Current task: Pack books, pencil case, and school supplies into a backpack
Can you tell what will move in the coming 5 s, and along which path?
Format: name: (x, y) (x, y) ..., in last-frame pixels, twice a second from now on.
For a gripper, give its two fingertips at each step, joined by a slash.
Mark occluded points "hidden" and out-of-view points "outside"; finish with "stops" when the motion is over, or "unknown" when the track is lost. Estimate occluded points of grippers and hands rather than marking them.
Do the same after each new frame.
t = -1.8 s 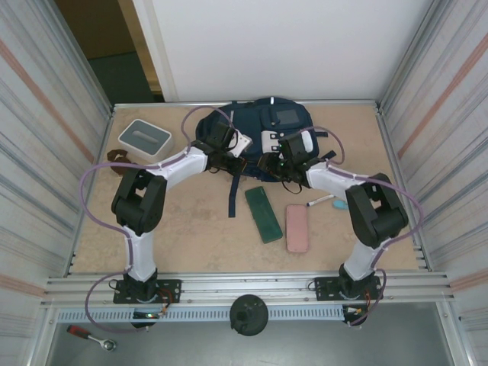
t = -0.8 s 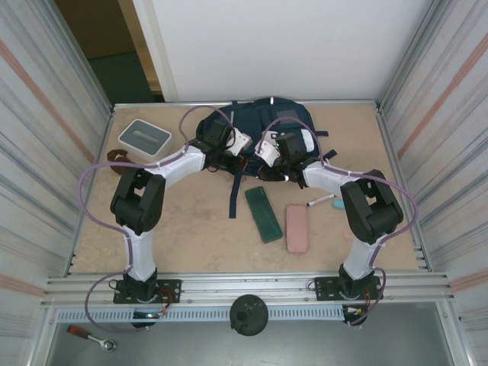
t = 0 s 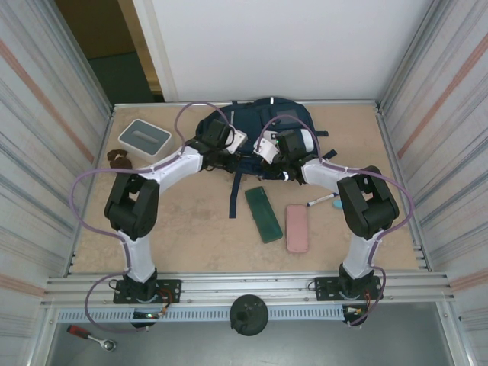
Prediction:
navy backpack: (258, 139) (260, 138) (261, 136) (258, 136) (249, 136) (247, 137) (248, 137) stops
robot's left gripper: (245, 164)/(246, 164) (232, 160)/(232, 161) (233, 163)/(233, 163) (233, 165)/(234, 165) (233, 171)/(234, 171) (244, 176)/(244, 176) (246, 174)/(246, 174) (245, 173)/(245, 173) (243, 172)/(243, 172) (239, 172)/(239, 172) (231, 169)/(231, 169)
robot's right gripper: (264, 158)/(265, 157) (265, 157)/(266, 156) (269, 155)/(273, 149) (291, 155)/(304, 152) (289, 157)/(300, 160) (286, 148)/(297, 150) (255, 156)/(265, 157) (253, 167)/(262, 159) (248, 165)/(253, 155) (253, 161)/(253, 160) (260, 159)/(260, 159)

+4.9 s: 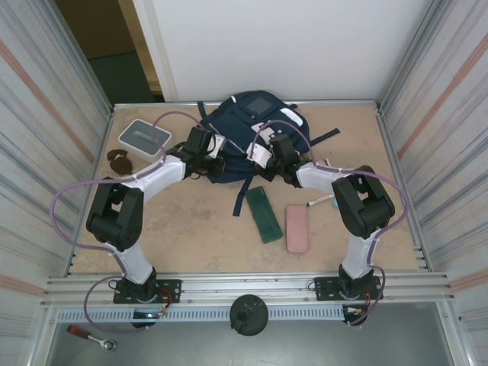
navy backpack: (250, 137) (256, 140) (257, 140) (256, 142) (255, 143) (236, 140) (236, 140) (237, 140) stops
robot's left gripper: (230, 169)/(230, 169) (240, 172)/(240, 173) (242, 173)/(242, 173) (239, 170)/(239, 171) (222, 161)/(222, 161) (205, 157)/(205, 157) (225, 164)/(225, 164) (233, 166)/(233, 167) (233, 167)/(233, 167) (228, 166)/(228, 166) (220, 161)/(220, 161)
robot's right gripper: (258, 160)/(258, 160) (274, 157)/(275, 156) (249, 169)/(254, 161) (245, 163)/(246, 162) (257, 162)/(257, 162) (238, 152)/(238, 152) (259, 149)/(260, 147) (260, 158)/(266, 149) (237, 157)/(242, 148) (242, 155)/(242, 155) (253, 149)/(253, 149)

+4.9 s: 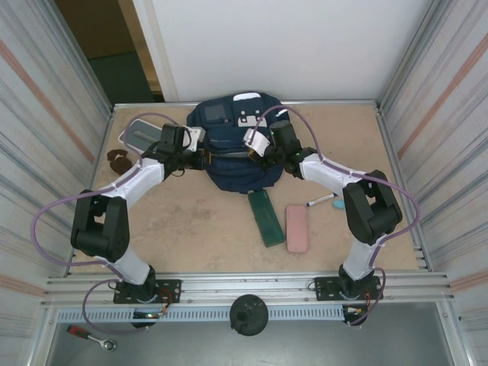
navy backpack: (239, 141) (243, 141) (247, 141) (251, 140) (247, 142) (245, 142) stops
robot's left gripper: (217, 160)/(218, 160) (239, 159)/(239, 159) (243, 165)/(243, 165) (242, 166)/(242, 166) (229, 161)/(229, 161) (212, 150)/(212, 150) (206, 147)/(210, 147) (198, 137)/(209, 142) (254, 141)/(261, 159) (267, 149)/(273, 165) (267, 157)/(270, 166)
robot's right gripper: (251, 150)/(251, 149) (269, 145)/(271, 142) (256, 152)/(262, 142) (243, 157)/(247, 151) (246, 156)/(246, 155) (245, 156)/(245, 156) (245, 155)/(245, 154) (246, 152)/(254, 144) (301, 148)/(317, 147) (306, 162)/(324, 164) (311, 174)/(330, 178)

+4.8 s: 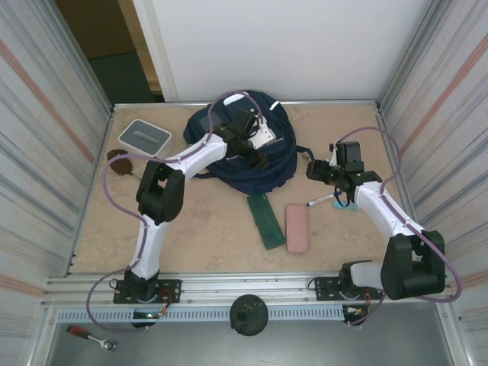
pink pencil case: (297, 228) (297, 228) (297, 228) (297, 228) (295, 223) (291, 213) (291, 211) (282, 179) (256, 150) (241, 149) (231, 148)
robot's left gripper: (267, 153)/(272, 167) (269, 160)/(269, 161) (259, 137)/(260, 138) (260, 138)/(261, 138) (260, 142)/(261, 142) (260, 143)/(260, 143) (259, 144)/(260, 144) (249, 120)/(249, 120) (250, 110)/(250, 110) stops
robot's right gripper: (312, 168)/(330, 172) (298, 186)/(320, 189) (285, 216)/(312, 216) (285, 225)/(312, 228) (285, 217)/(302, 218) (279, 213)/(303, 211) (283, 219)/(300, 216) (273, 189)/(290, 188) (246, 153)/(260, 154) (238, 152)/(253, 154) (233, 145)/(239, 147)

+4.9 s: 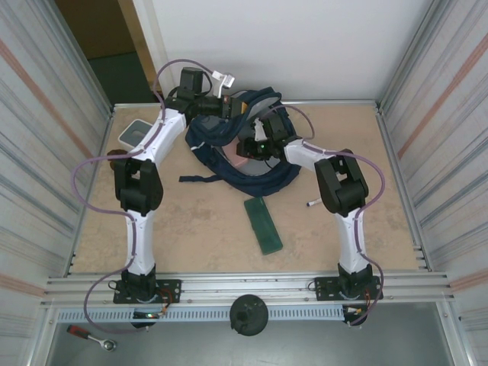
dark green book: (263, 226) (263, 226) (263, 226) (263, 226) (265, 221) (265, 195) (265, 150) (258, 142) (256, 142) (251, 135) (247, 130)
robot's left gripper: (251, 111)/(251, 112) (251, 113)/(251, 114) (249, 118)/(249, 118) (249, 119)/(249, 119) (249, 121)/(249, 121) (248, 123)/(248, 123) (245, 116)/(245, 116) (245, 116)/(245, 117) (245, 117)/(245, 118) (245, 119)/(246, 120) (249, 129)/(250, 129)
robot's right gripper: (236, 150)/(243, 151) (233, 142)/(246, 146) (249, 169)/(270, 168) (251, 230)/(276, 220) (259, 236)/(275, 229) (266, 196)/(281, 191) (259, 160)/(273, 157) (249, 144)/(268, 142) (260, 164)/(271, 164) (253, 149)/(259, 149) (265, 158)/(275, 158)

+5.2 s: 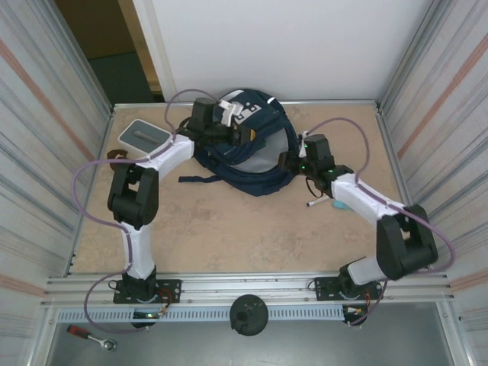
robot's left gripper: (257, 138)/(259, 140) (218, 134)/(227, 139) (226, 141)/(234, 142) (242, 162)/(249, 165) (243, 167)/(249, 177) (235, 173)/(238, 187) (239, 174)/(239, 186) (240, 179)/(240, 180) stops
robot's right gripper: (281, 157)/(296, 159) (266, 165)/(281, 167) (271, 168)/(280, 169) (288, 145)/(296, 148) (287, 154)/(298, 156) (281, 170)/(293, 172) (282, 155)/(293, 157) (288, 163)/(303, 165) (249, 181)/(260, 180) (248, 171)/(256, 170) (249, 172)/(256, 171)

